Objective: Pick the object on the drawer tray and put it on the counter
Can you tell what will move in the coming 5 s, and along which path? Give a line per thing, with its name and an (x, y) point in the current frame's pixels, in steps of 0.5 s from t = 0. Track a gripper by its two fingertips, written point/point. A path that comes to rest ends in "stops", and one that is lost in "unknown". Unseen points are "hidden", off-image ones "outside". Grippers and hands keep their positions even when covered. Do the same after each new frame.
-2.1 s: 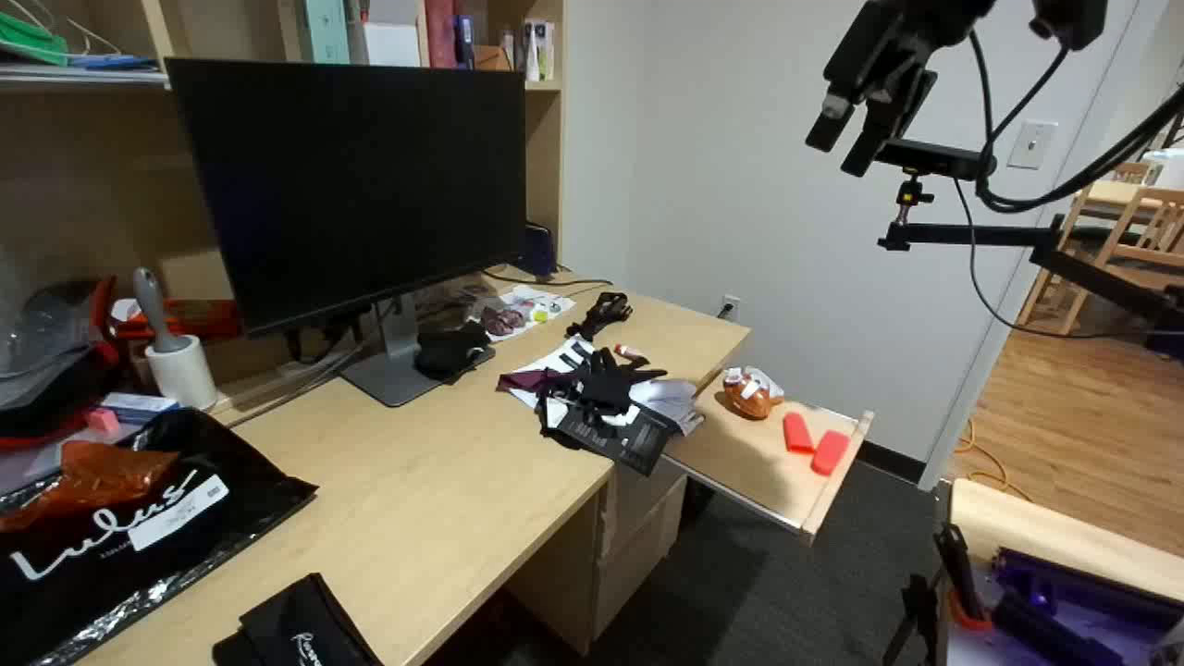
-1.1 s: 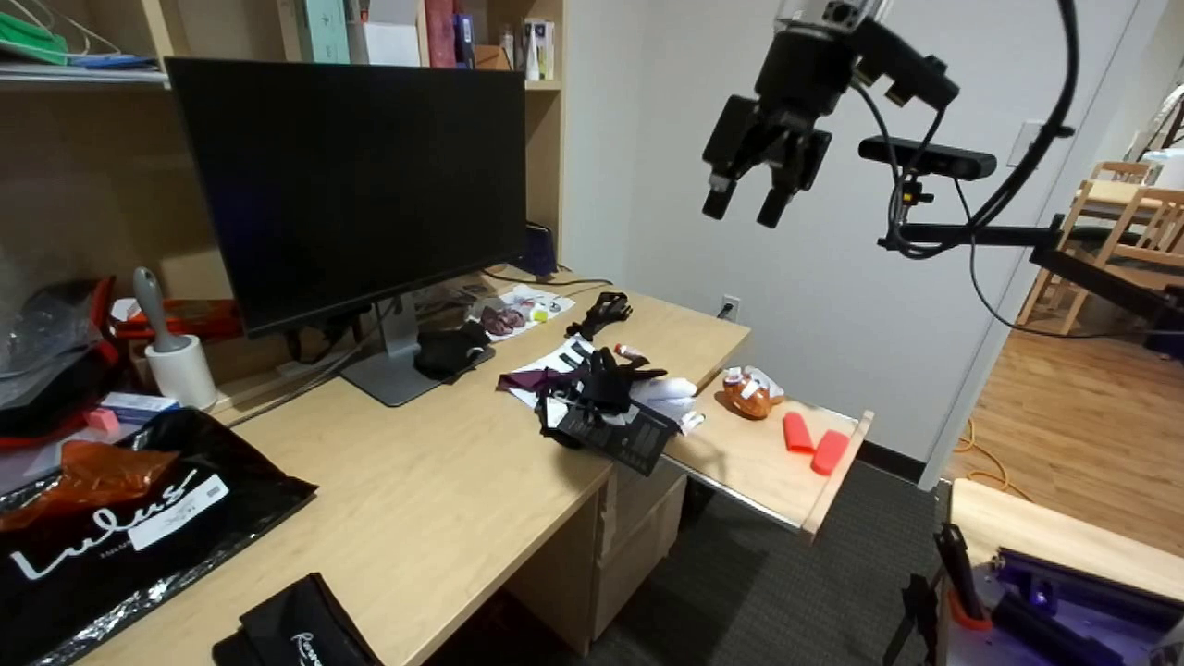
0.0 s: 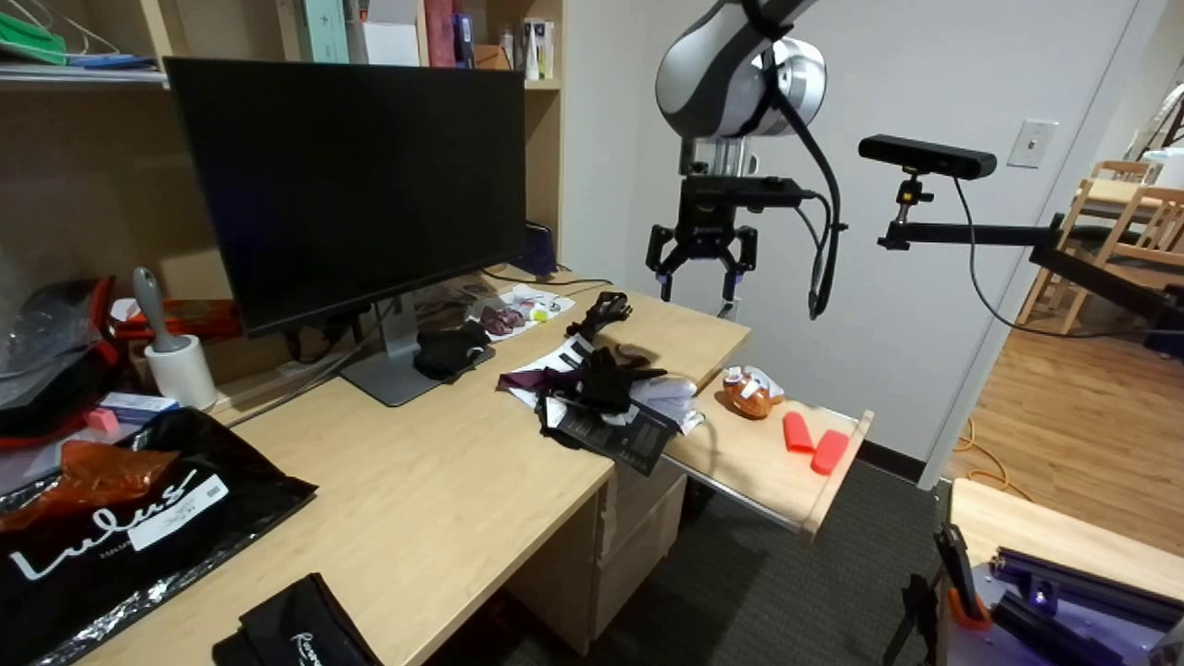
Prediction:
gripper: (726, 299)/(669, 301) (771, 325)/(714, 320) (767, 328)/(710, 322) (783, 369)/(730, 357) (797, 392)/(751, 375) (796, 400)/(753, 383) (789, 392)/(749, 372) (777, 386)/(739, 365) (772, 395)/(734, 374) (765, 401)/(729, 383) (752, 400)/(735, 391)

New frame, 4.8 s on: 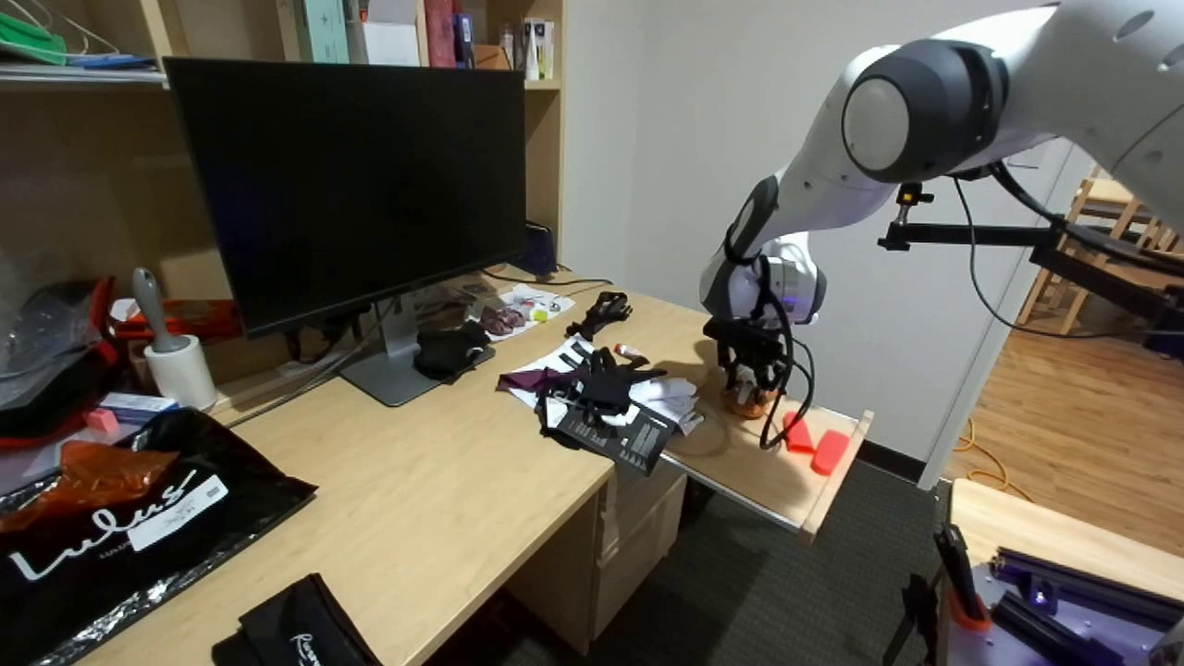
orange and white plush toy: (747, 394) (746, 394) (773, 363) (756, 383) (717, 412) (703, 420) (668, 416) (580, 409) (501, 439) (456, 483) (447, 496)
gripper: (757, 401)/(733, 388) (748, 398)/(741, 395) (777, 367)/(772, 365) (768, 384)/(762, 383) (735, 414)/(729, 415) (715, 418)/(709, 420) (701, 419)/(695, 421) (596, 398)/(590, 401) (522, 431)/(516, 435) (480, 486)/(474, 491) (477, 489)/(470, 493)

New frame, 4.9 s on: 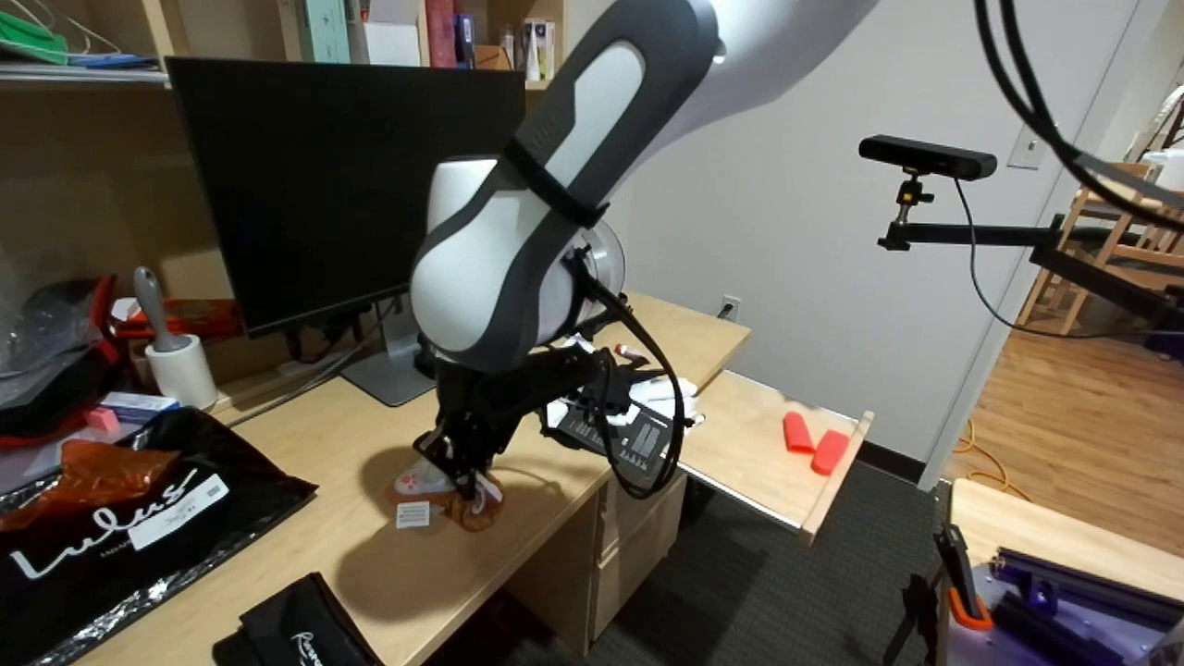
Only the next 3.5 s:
orange and white plush toy: (448, 494) (442, 506) (393, 565) (388, 594) (387, 589) (387, 584) stops
gripper: (476, 490)/(469, 494) (472, 502)/(465, 506) (424, 563)/(415, 567) (416, 590)/(406, 593) (413, 591)/(381, 598) (426, 571)/(350, 586) (422, 567)/(331, 590) (431, 500)/(349, 546)

